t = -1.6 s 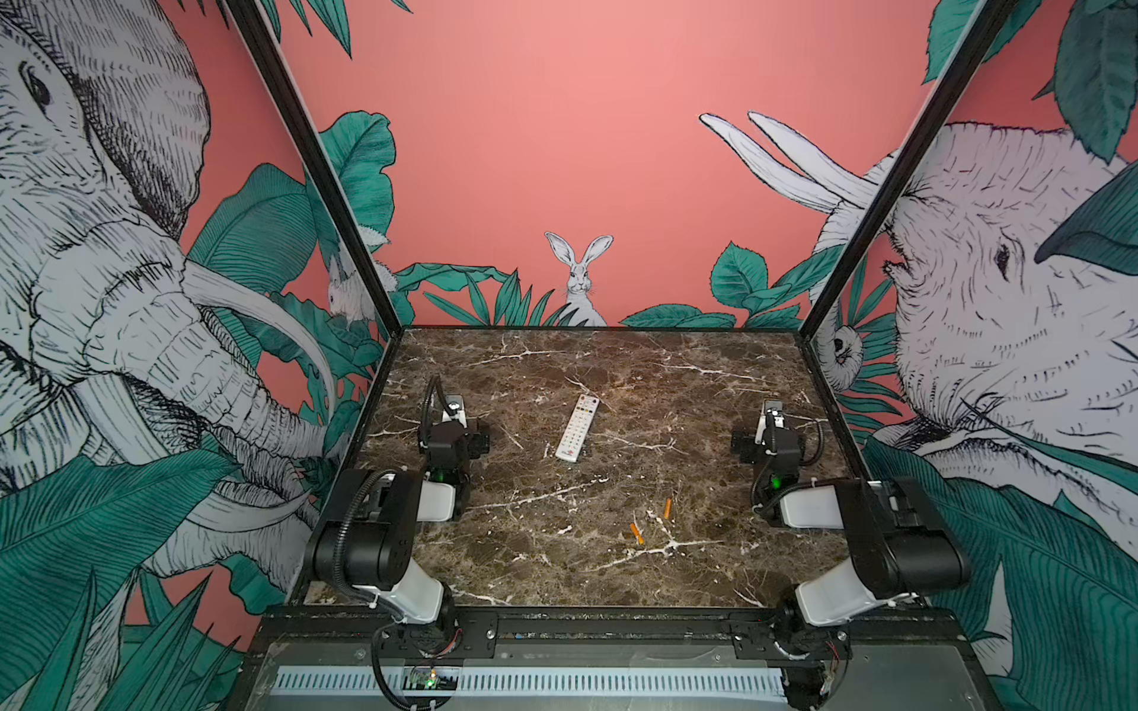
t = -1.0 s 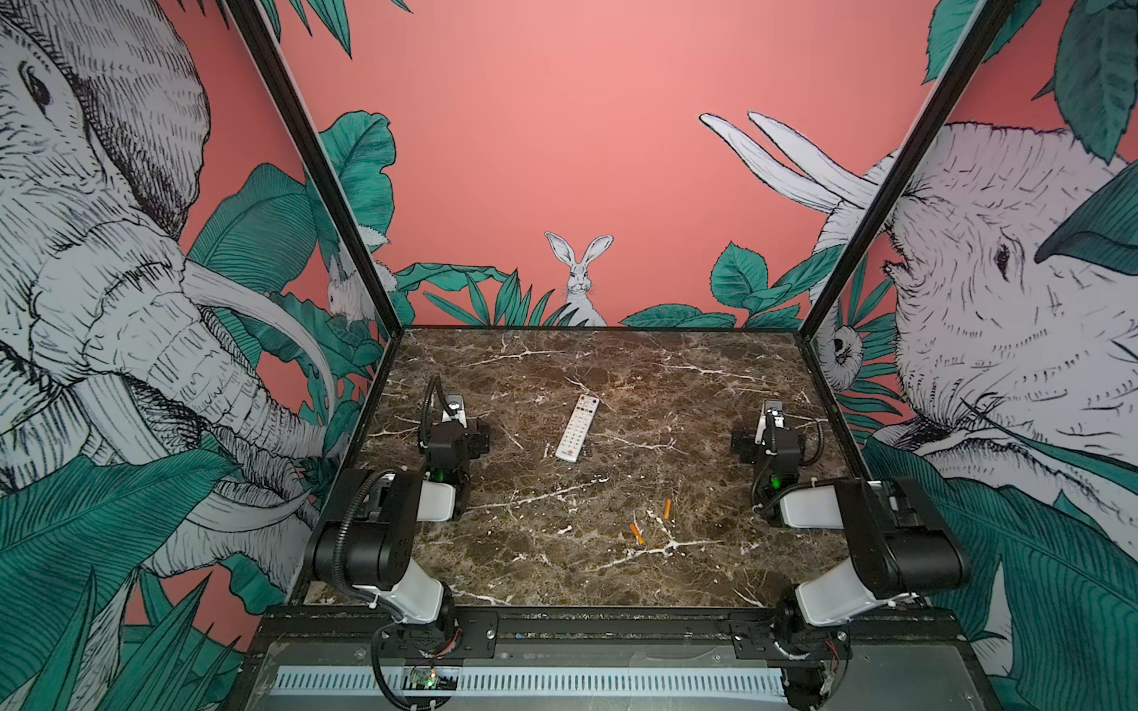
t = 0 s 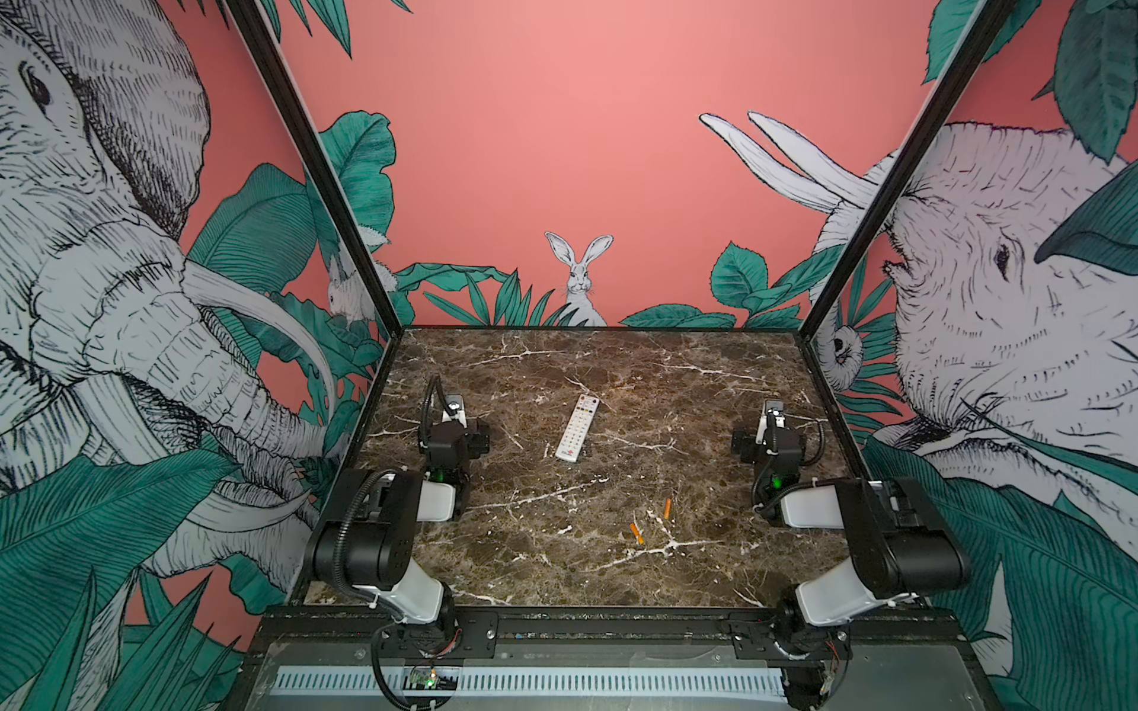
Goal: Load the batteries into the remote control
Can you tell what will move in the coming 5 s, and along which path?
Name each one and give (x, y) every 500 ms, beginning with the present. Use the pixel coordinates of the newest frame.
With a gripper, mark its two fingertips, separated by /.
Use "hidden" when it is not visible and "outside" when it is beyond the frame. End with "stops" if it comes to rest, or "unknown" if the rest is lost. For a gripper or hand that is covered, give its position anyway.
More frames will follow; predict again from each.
robot's left gripper: (432, 421)/(476, 420) (432, 421)/(476, 420) (430, 421)/(474, 419) (464, 394)/(510, 394) (539, 418)/(580, 427) (556, 419)/(595, 428) (566, 408)/(601, 419) (572, 407)/(600, 417) (578, 410)/(597, 415) (576, 414)/(594, 419) (574, 405)/(594, 408)
robot's right gripper: (744, 424)/(789, 429) (744, 423)/(789, 429) (756, 412)/(805, 421) (710, 406)/(753, 405) (651, 454)/(689, 440) (647, 465)/(685, 449) (650, 467)/(687, 452) (650, 465)/(685, 450) (649, 464)/(683, 450) (646, 461)/(679, 448) (639, 463)/(666, 451)

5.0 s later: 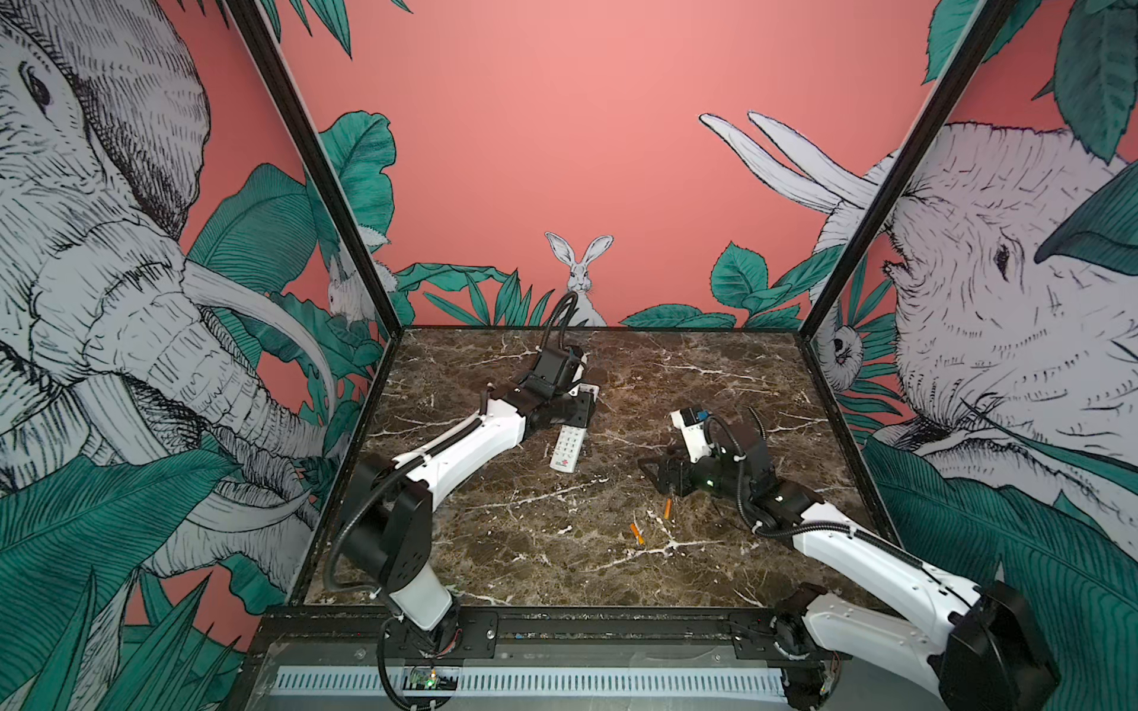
white remote control: (574, 428) (584, 434) (593, 440) (596, 444) (597, 441) (599, 438) (601, 434) (603, 431) stops
robot's left gripper: (574, 405)/(594, 408) (581, 411)/(600, 416) (597, 409)/(610, 417) (601, 413)/(612, 421) (602, 411)/(613, 419) (601, 408)/(612, 417) (597, 404)/(610, 415) (570, 404)/(597, 417) (585, 404)/(617, 418) (587, 398)/(616, 405) (597, 401)/(621, 405)
robot's right gripper: (639, 463)/(666, 451) (622, 470)/(635, 449) (606, 483)/(606, 457) (594, 488)/(588, 456) (586, 490)/(580, 462) (584, 487)/(579, 467) (585, 483)/(581, 466) (589, 471)/(596, 456) (595, 469)/(610, 455) stops

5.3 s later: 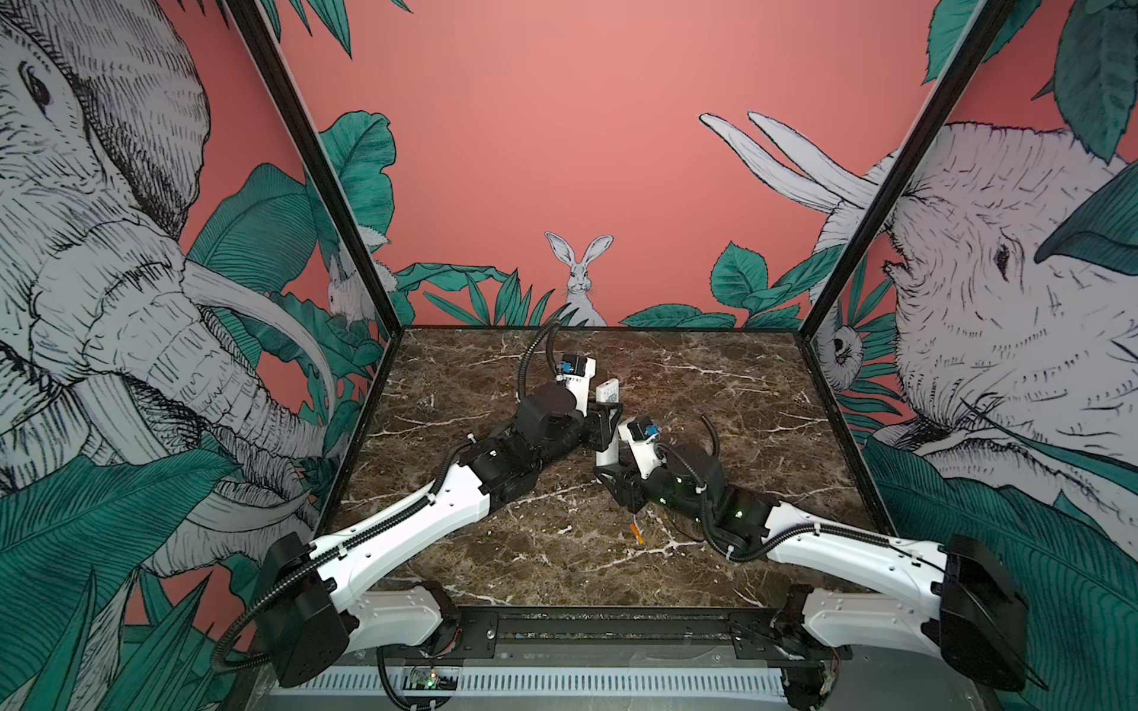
white remote control: (608, 428) (606, 427) (603, 430) (596, 452) (589, 473) (591, 486) stops
white battery cover: (606, 460) (606, 459) (605, 462) (597, 485) (590, 508) (590, 522) stops
robot's left gripper: (603, 403)/(621, 406) (610, 403)/(619, 405) (606, 405)/(615, 407) (591, 418)/(600, 421) (595, 446)/(603, 449) (599, 459)/(606, 461) stops
robot's right gripper: (595, 469)/(611, 456) (595, 468)/(612, 455) (591, 481)/(615, 458) (612, 514)/(631, 471) (616, 542)/(623, 492) (606, 548)/(608, 503) (603, 547)/(603, 506) stops

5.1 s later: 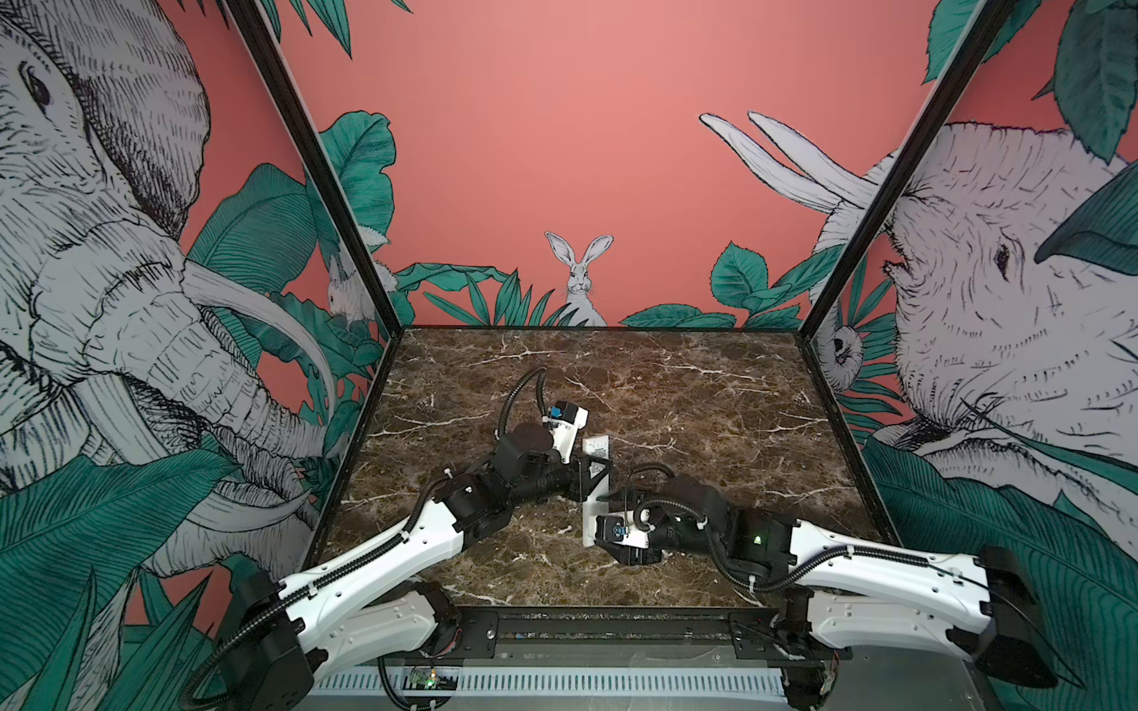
white remote control: (596, 491) (594, 494) (592, 498) (592, 500) (591, 502) (592, 499) (593, 494) (587, 488) (576, 484) stops
robot's left gripper: (605, 465)/(613, 466) (604, 468)/(611, 470) (602, 470)/(609, 472) (601, 472)/(609, 474) (600, 474)/(607, 477) (599, 472)/(607, 474) (602, 467)/(610, 469) (604, 460)/(611, 461) (579, 458)/(586, 458) stops
robot's right gripper: (596, 542)/(598, 502) (595, 541)/(597, 507) (595, 538)/(596, 510) (595, 535)/(596, 513) (595, 534)/(596, 517) (597, 539)/(598, 513) (598, 544)/(600, 504) (599, 537)/(608, 491) (587, 508)/(609, 474) (573, 509)/(598, 483) (572, 505)/(590, 486)

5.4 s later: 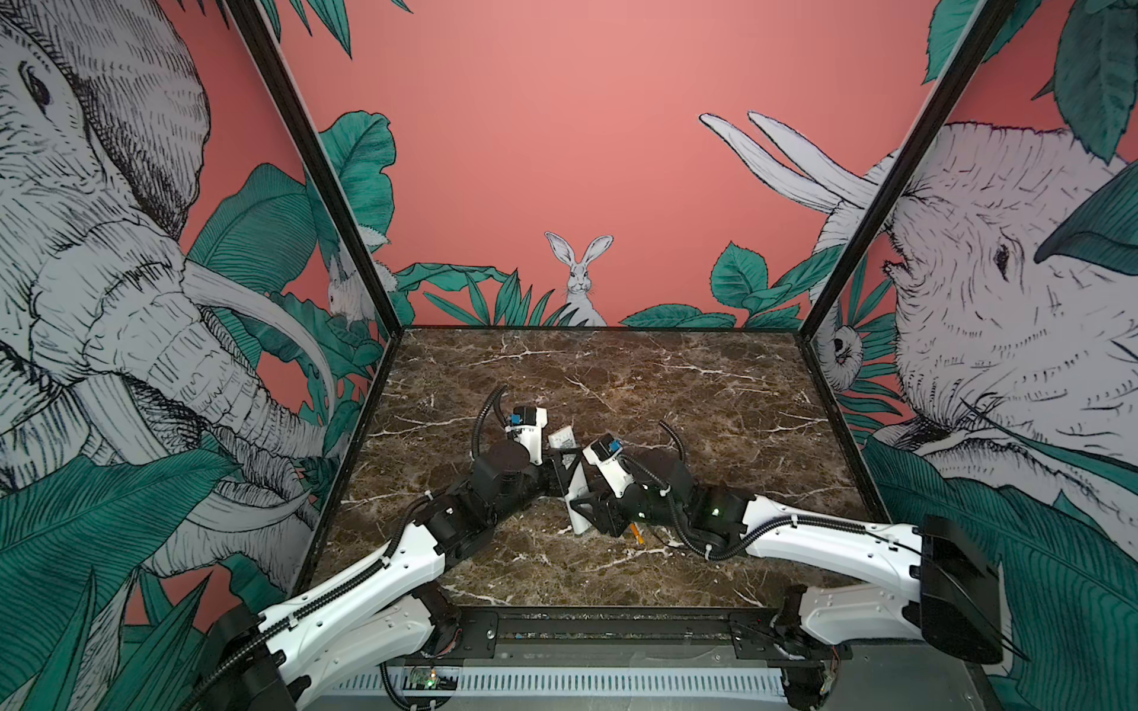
white remote control: (573, 480) (571, 480) (570, 480) (569, 480) (568, 484) (561, 487) (555, 487) (557, 491) stops
white battery cover: (581, 515) (580, 515) (579, 514) (578, 514) (581, 513) (594, 500) (621, 492) (622, 483) hidden hidden hidden
robot's left gripper: (575, 453)/(582, 453) (574, 454)/(582, 453) (571, 453)/(579, 453) (571, 454)/(578, 454) (570, 457)/(578, 457) (560, 460)/(567, 459) (557, 461)/(564, 461) (561, 463)/(568, 464) (561, 466)/(568, 468) stops
robot's right gripper: (572, 502)/(587, 488) (573, 501)/(587, 488) (576, 497)/(584, 489) (576, 497)/(584, 490) (578, 497)/(585, 490) (590, 491)/(596, 485) (614, 478)/(622, 472) (618, 476)/(626, 471) (618, 478)/(625, 473) stops

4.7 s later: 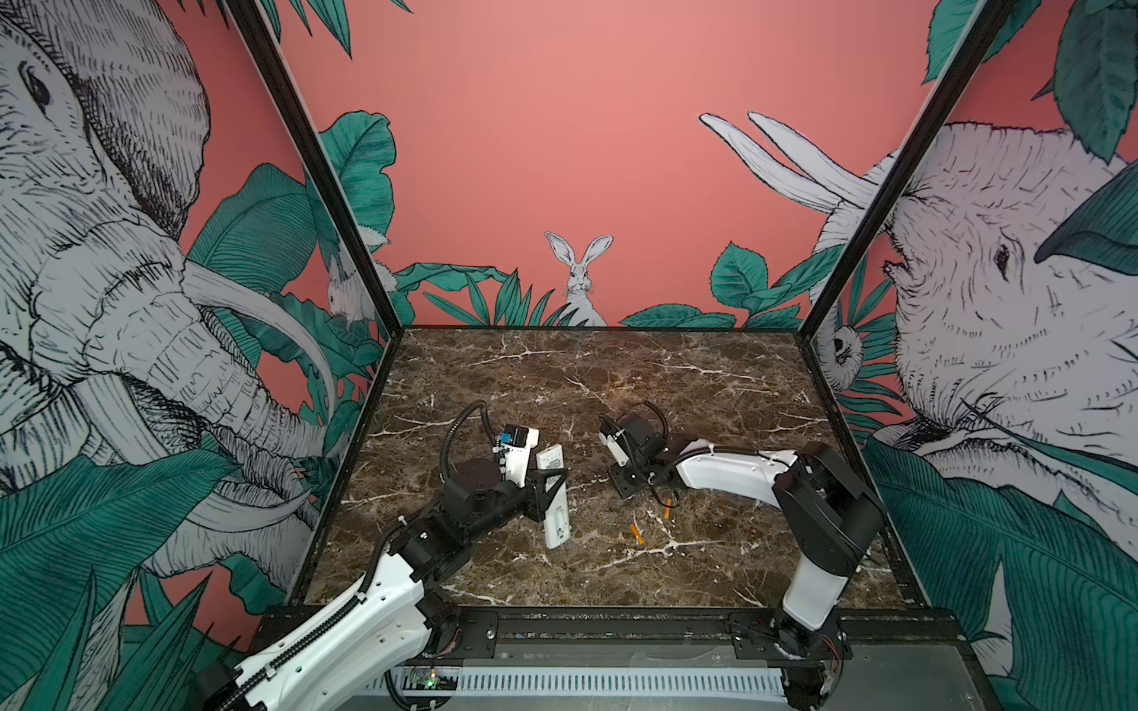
robot's right gripper: (615, 479)/(623, 474) (611, 482)/(630, 471) (620, 499)/(638, 487) (625, 512)/(639, 502) (626, 525)/(639, 515) (628, 532)/(639, 523) (630, 530)/(638, 523) (630, 530)/(634, 526) (625, 531)/(628, 528) (621, 514)/(623, 511) (607, 493)/(610, 490)

